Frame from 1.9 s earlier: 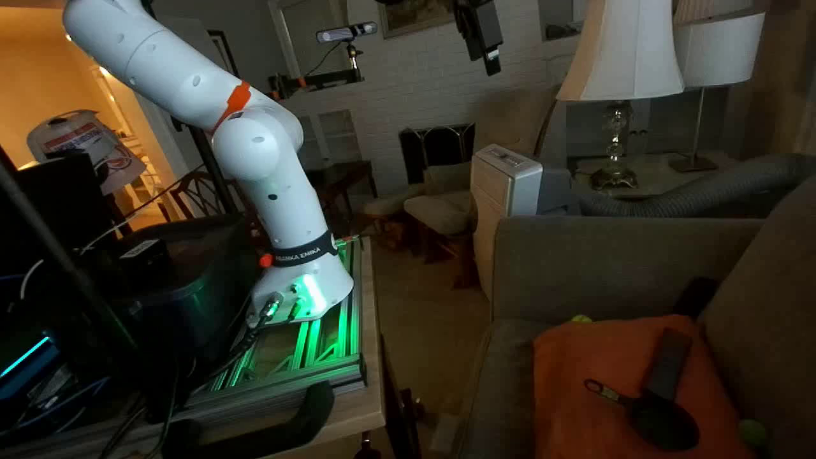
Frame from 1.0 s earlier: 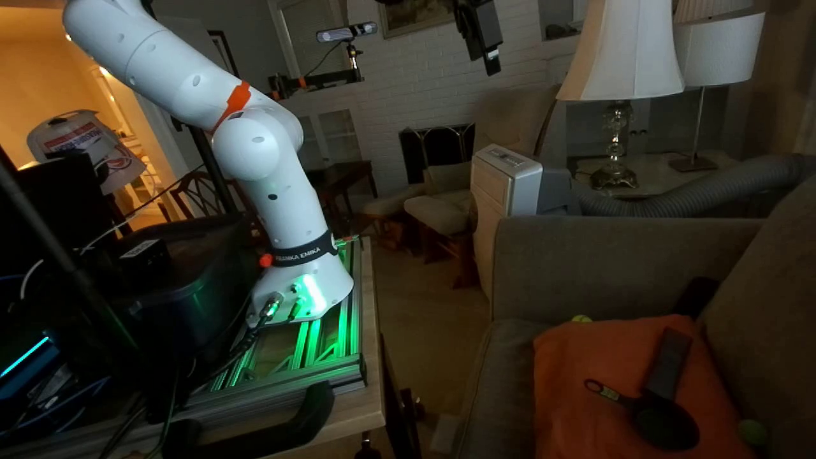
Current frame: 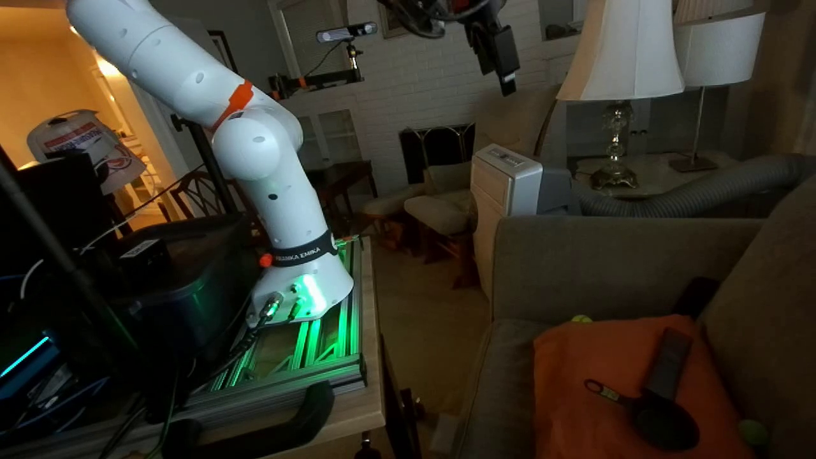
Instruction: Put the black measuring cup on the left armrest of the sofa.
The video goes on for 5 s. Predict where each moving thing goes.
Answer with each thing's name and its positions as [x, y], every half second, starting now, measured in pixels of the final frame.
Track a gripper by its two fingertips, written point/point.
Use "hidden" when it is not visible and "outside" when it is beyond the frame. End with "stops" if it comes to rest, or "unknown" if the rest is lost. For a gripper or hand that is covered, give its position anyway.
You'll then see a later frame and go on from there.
gripper: [510, 94]/[489, 75] [547, 152]/[512, 127] [552, 173]/[510, 158] [553, 180]/[512, 167] [561, 218]/[519, 206] [584, 256]/[543, 250] [602, 277]/[563, 276] [583, 304]/[549, 303] [583, 307]/[549, 307] [581, 321]/[548, 319] [597, 312]/[564, 313]

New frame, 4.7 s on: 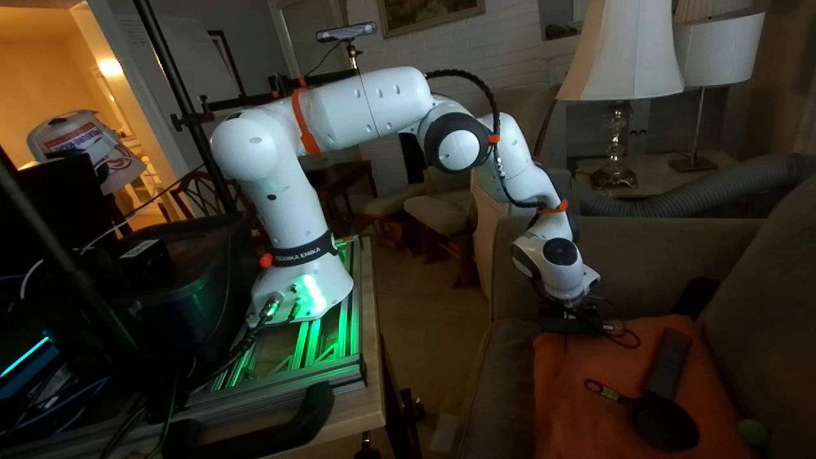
gripper: [585, 324]/[552, 323] [601, 305]/[568, 307] [585, 326]/[552, 324] [582, 328]/[549, 326] [590, 321]/[557, 321] [586, 324]/[567, 324] [576, 327]/[576, 327] [586, 320]/[586, 320] [598, 305]/[597, 305] [590, 307]/[590, 307] [578, 329]/[578, 329]

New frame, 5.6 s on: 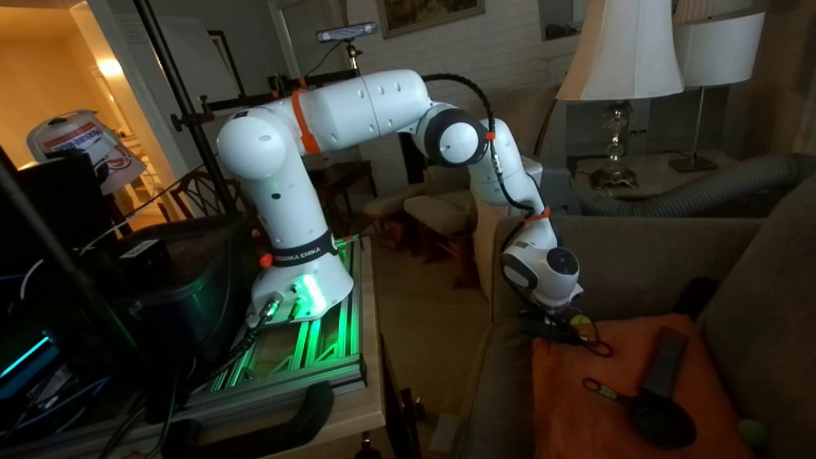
black measuring cup: [650, 414] [653, 417] [653, 417] [653, 417] [653, 417] [653, 417] [653, 417] [652, 417] [641, 425] [640, 407] [695, 310]
orange pillow: [634, 398] [635, 398] [635, 398] [635, 398] [635, 398] [635, 398] [635, 398] [635, 398] [635, 400] [636, 396] [657, 375]
black remote control: [664, 363] [667, 365] [667, 365] [667, 365] [667, 365] [667, 365] [667, 365] [667, 365] [667, 367] [667, 361] [663, 298]
gripper: [536, 330]/[536, 330] [578, 322]/[577, 322] [651, 298]/[651, 298] [712, 315]/[712, 315] [701, 369]/[700, 369] [668, 396]/[641, 392] [678, 383]/[627, 372] [665, 411]/[622, 392] [628, 423]/[612, 411] [627, 408]/[623, 406] [675, 318]/[670, 318]

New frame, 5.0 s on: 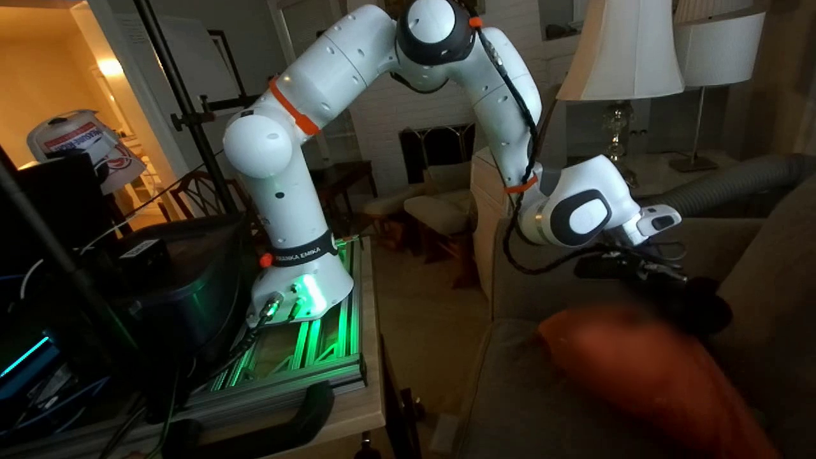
black measuring cup: [695, 310] [652, 265] [625, 264] [607, 286] [590, 314] [593, 324] [610, 312] [632, 275] [649, 222] [663, 190] [653, 195]
orange pillow: [657, 375] [648, 333] [642, 347] [637, 389] [636, 398] stops
black remote control: [663, 298] [673, 309] [672, 321] [666, 334] stops
gripper: [675, 318]/[670, 318] [639, 255]/[635, 255] [618, 257]/[614, 255] [599, 282]/[595, 281] [576, 318]/[572, 316] [584, 323]/[580, 322] [600, 319]/[595, 319] [628, 279]/[624, 280] [640, 231]/[638, 234] [661, 197]/[660, 200] [660, 199]/[659, 201]

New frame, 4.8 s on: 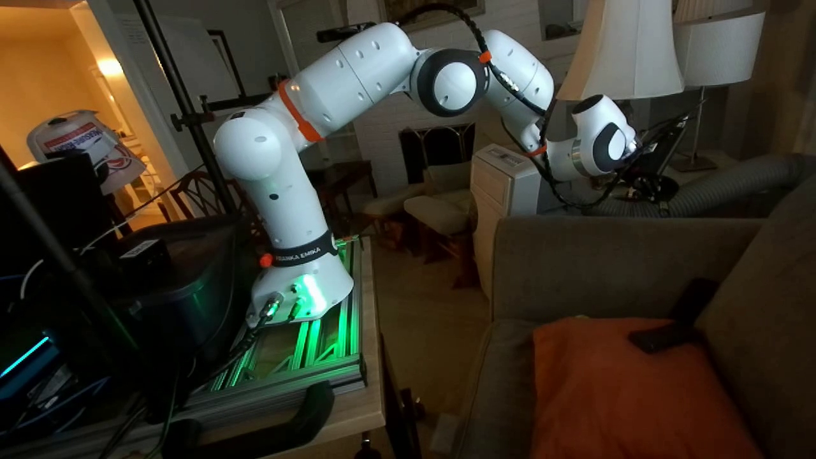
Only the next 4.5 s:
black measuring cup: [660, 193] [642, 200] [623, 207] [614, 212] [615, 213] [622, 214] [630, 215] [635, 216] [640, 217] [645, 218]
gripper: [660, 199]/[658, 201] [654, 198]/[652, 201] [621, 211]/[619, 213] [616, 216]/[616, 218] [615, 214]/[616, 216] [634, 205]/[635, 207] [635, 216]/[636, 218] [641, 217]/[642, 219] stops

